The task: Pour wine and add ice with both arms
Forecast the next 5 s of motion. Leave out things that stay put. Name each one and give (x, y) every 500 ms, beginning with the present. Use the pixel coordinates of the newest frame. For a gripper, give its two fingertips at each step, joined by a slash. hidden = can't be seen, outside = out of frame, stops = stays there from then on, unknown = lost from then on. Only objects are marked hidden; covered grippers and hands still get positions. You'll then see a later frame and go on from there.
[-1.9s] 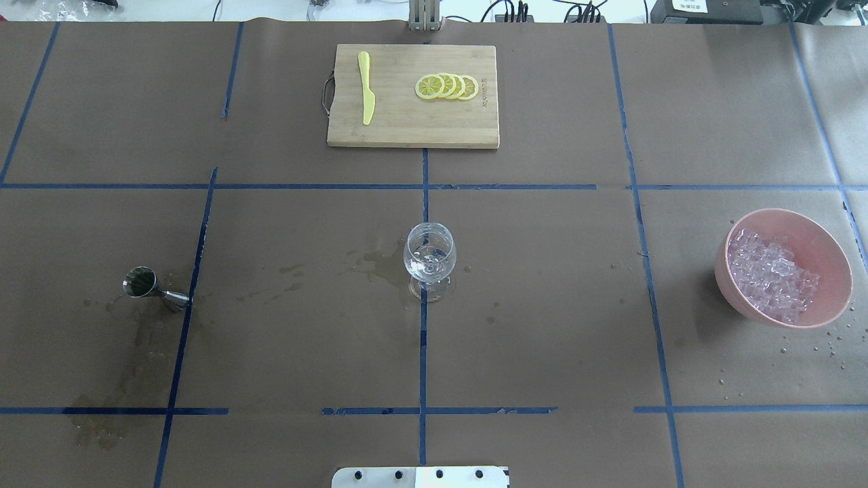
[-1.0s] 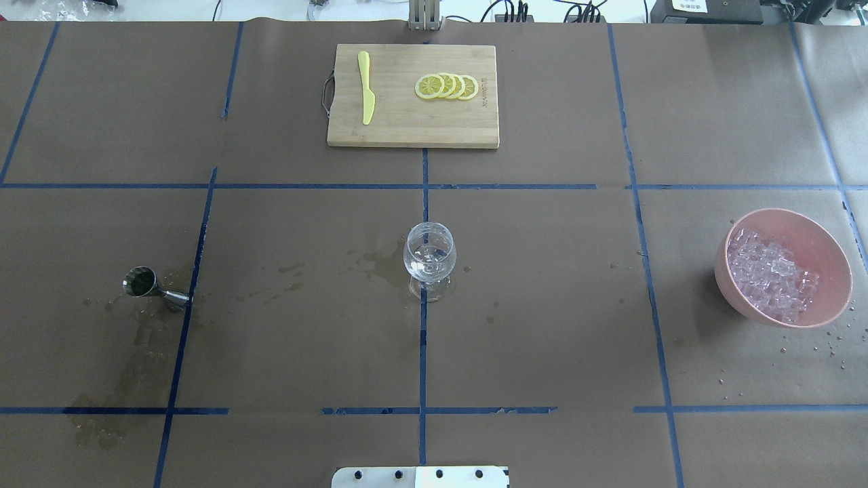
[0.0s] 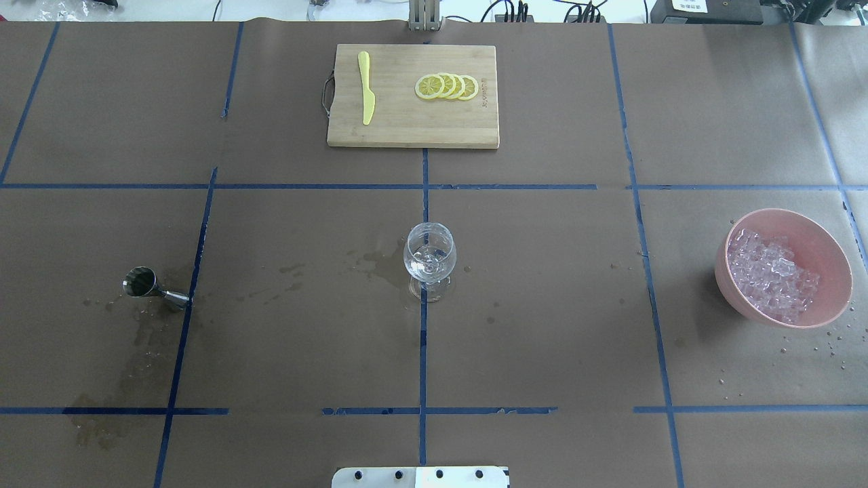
robot's left gripper: outside (16, 167)/(55, 189) (58, 233)/(97, 248) (84, 282)/(126, 290) (100, 312)/(146, 320) (124, 313)/(174, 320) (128, 293)/(179, 297) (138, 289)/(183, 293) (157, 286)/(179, 288) stops
robot's right gripper: outside outside (864, 186)/outside (854, 190)/outside stops

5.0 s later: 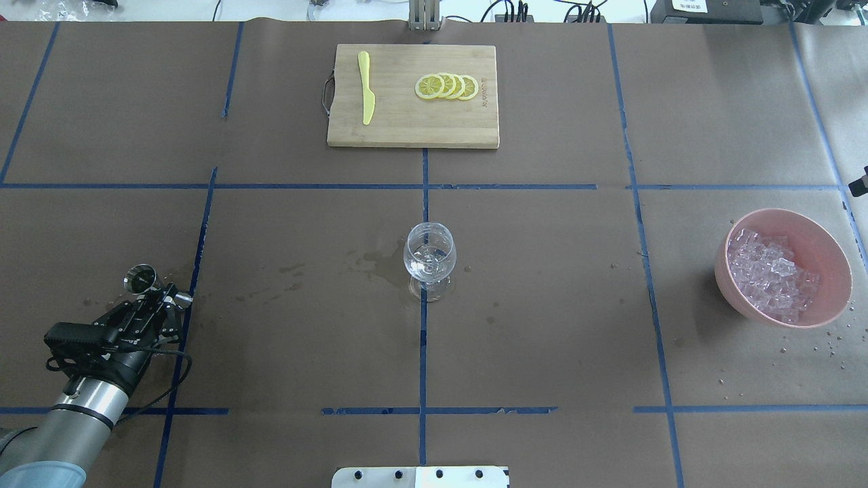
steel jigger: (155, 285) (166, 276) (251, 244) (330, 230) (375, 223) (390, 220) (397, 220) (396, 218) (391, 215) stops
robot's left gripper: (161, 284)/(173, 285) (170, 262)/(182, 263) (256, 242)/(269, 246) (336, 227)/(349, 234) (363, 219)/(374, 228) (374, 211)/(383, 222) (384, 210)/(392, 221) (387, 204)/(392, 216) (381, 200)/(384, 212) stops

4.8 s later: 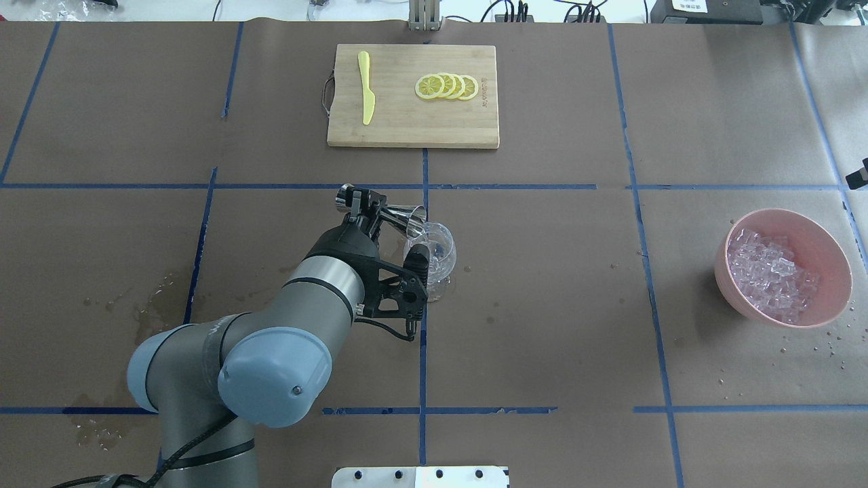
steel jigger: (387, 210) (389, 208) (389, 207) (388, 205) (387, 190) (340, 188) (271, 197) (188, 216) (157, 235) (159, 253) (162, 263)
robot's left gripper: (382, 197)/(381, 210) (386, 192)/(384, 205) (386, 193)/(383, 206) (385, 190)/(382, 203) (365, 166)/(368, 181) (320, 181)/(329, 193) (260, 208)/(271, 216) (183, 221)/(194, 226) (161, 236)/(172, 240) (170, 260)/(181, 263) (173, 265)/(183, 267)
robot's right gripper: (850, 184)/outside (850, 184)/outside (849, 185)/outside (848, 184)/outside (836, 186)/outside (822, 183)/(867, 180) stops

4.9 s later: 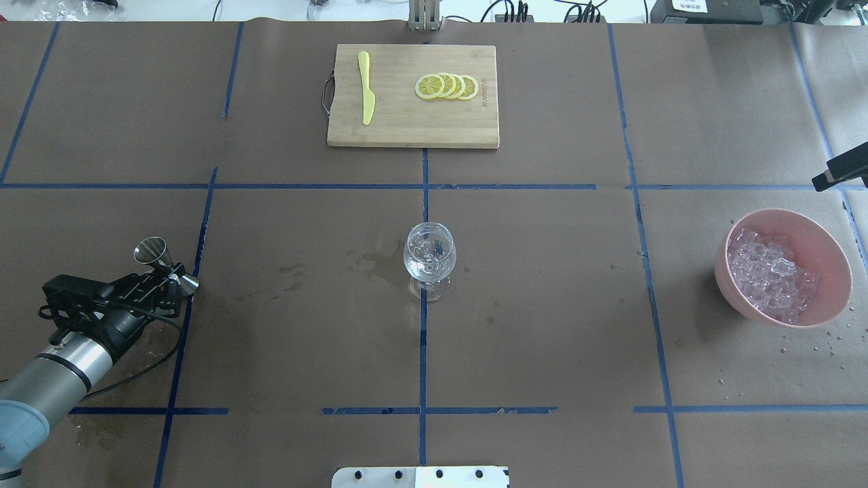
steel jigger: (163, 263) (157, 262) (152, 262) (155, 265) (157, 268) (158, 273) stops
robot's left gripper: (173, 265)/(184, 267) (163, 261)/(173, 263) (162, 264)/(173, 266) (166, 268)/(177, 271) (167, 270)/(178, 272) (168, 270)/(179, 272) (164, 269)/(183, 274) (156, 270)/(192, 279) (145, 282)/(192, 299) (118, 303)/(161, 329) (36, 270)/(77, 306)

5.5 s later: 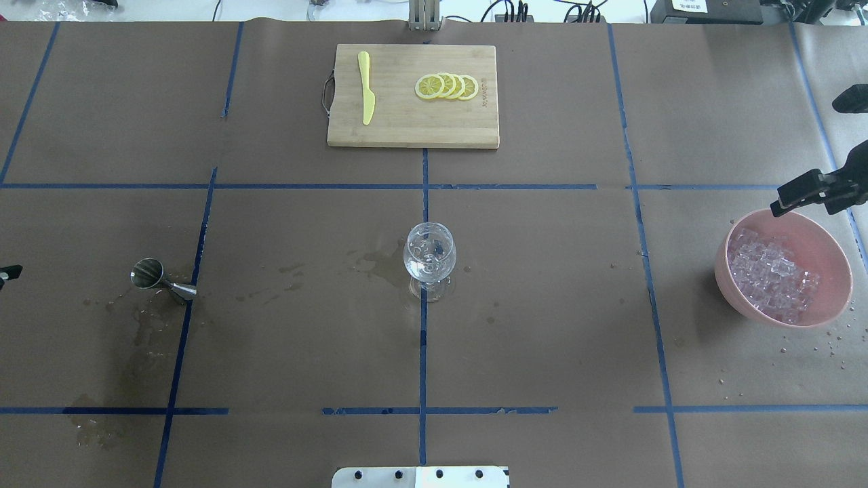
clear ice cube: (781, 267) (781, 267) (781, 267) (781, 267) (780, 269) (779, 271) (712, 230) (616, 218) (496, 230) (459, 235) (430, 242)
robot's left gripper: outside/(22, 273) outside outside outside outside outside outside outside outside stops
robot's right gripper: (775, 211)/(826, 208) (759, 253)/(809, 250) (758, 266)/(808, 269) (758, 265)/(806, 271) (763, 267)/(795, 271) (763, 261)/(779, 263) (703, 216)/(717, 221) (604, 209)/(618, 216) (478, 220)/(494, 229) (427, 234)/(443, 244) (420, 225)/(451, 244)

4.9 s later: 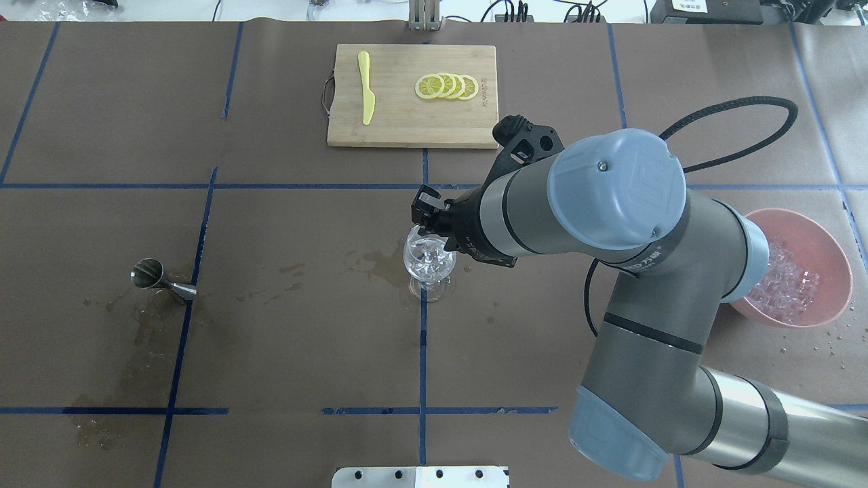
robot's right gripper: (422, 228)/(447, 243) (436, 211)/(489, 244) (553, 193)/(606, 217) (701, 155)/(757, 166) (829, 142)/outside outside outside (867, 159)/outside outside outside outside

